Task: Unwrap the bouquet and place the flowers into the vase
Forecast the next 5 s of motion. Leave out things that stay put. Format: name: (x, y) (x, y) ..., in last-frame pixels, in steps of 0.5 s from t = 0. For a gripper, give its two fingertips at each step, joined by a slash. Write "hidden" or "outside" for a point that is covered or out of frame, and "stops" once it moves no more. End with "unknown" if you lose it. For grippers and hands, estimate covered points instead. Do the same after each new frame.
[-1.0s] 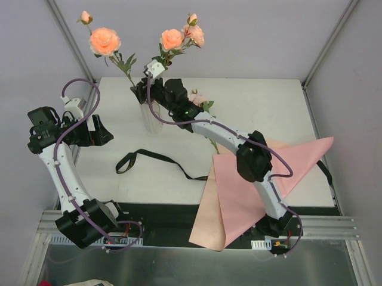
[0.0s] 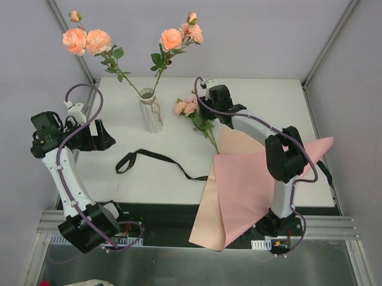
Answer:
pale pink rose stem: (202, 114) (202, 114) (202, 114) (204, 109) (206, 85) (200, 39) (179, 21) (145, 28) (119, 33) (123, 34) (128, 51)
robot's left gripper: (94, 140)/(114, 140) (97, 146)/(116, 146) (97, 146)/(116, 146) (97, 146)/(116, 146) (97, 146)/(116, 146) (97, 146)/(115, 145) (94, 147)/(113, 145) (86, 149)/(104, 145) (87, 148)/(105, 145) stops
robot's right gripper: (201, 114)/(211, 110) (205, 128)/(213, 125) (208, 129)/(212, 128) (210, 124)/(211, 124) (211, 115)/(212, 115) (198, 63)/(199, 62) (166, 37)/(168, 36) (126, 59)/(127, 58) (126, 51)/(128, 50) (131, 53)/(133, 52) (138, 92)/(151, 82)

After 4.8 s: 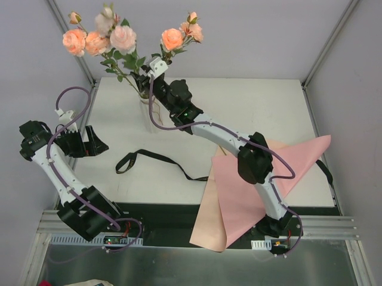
pale pink rose stem: (124, 48) (137, 59) (141, 63) stops
peach rose stem: (195, 119) (195, 119) (195, 119) (195, 119) (197, 118) (207, 107) (235, 60) (192, 41) (136, 42) (124, 39) (128, 39)
robot's right gripper: (131, 72)/(140, 66) (162, 105)/(178, 93) (197, 119)/(209, 113) (197, 127)/(209, 121) (203, 132)/(207, 129) (209, 122)/(209, 122) (228, 75)/(228, 75) (192, 59)/(192, 58) (140, 59)/(141, 59) (136, 50)/(136, 50) (138, 54)/(139, 54)

